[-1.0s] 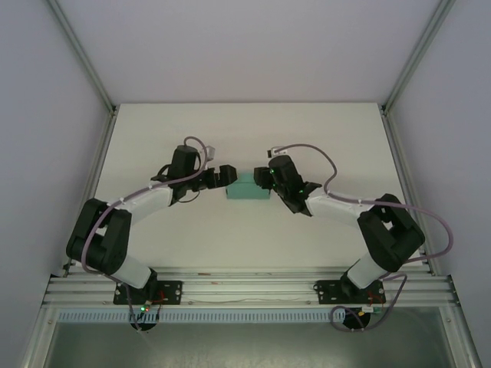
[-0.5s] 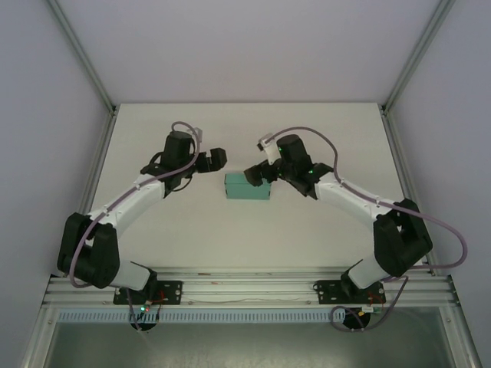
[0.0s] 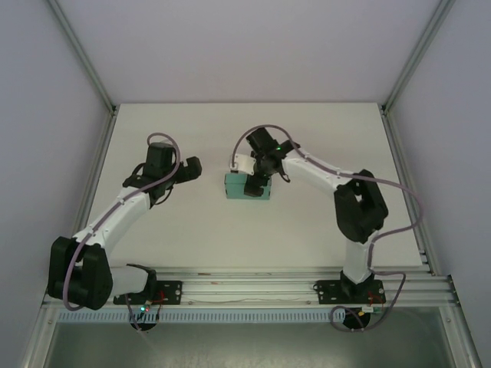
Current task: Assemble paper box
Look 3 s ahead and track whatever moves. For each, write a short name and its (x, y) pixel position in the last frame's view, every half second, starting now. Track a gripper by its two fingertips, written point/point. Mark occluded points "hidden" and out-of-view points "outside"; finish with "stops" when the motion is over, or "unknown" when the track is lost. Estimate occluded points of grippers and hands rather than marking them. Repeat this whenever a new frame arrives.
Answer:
teal paper box: (248, 186) (249, 170) (251, 175) stops
left gripper: (200, 171)/(197, 159) (198, 173)/(194, 161) (196, 177)/(193, 164) (186, 171)/(182, 159) (174, 179)/(168, 166) (171, 173)/(134, 180) (170, 170)/(132, 178)
right gripper: (246, 193)/(260, 195) (246, 182)/(261, 184) (251, 195)/(264, 195) (260, 189)/(273, 196) (316, 186)/(318, 173) (335, 171)/(372, 185) (335, 166)/(373, 181)

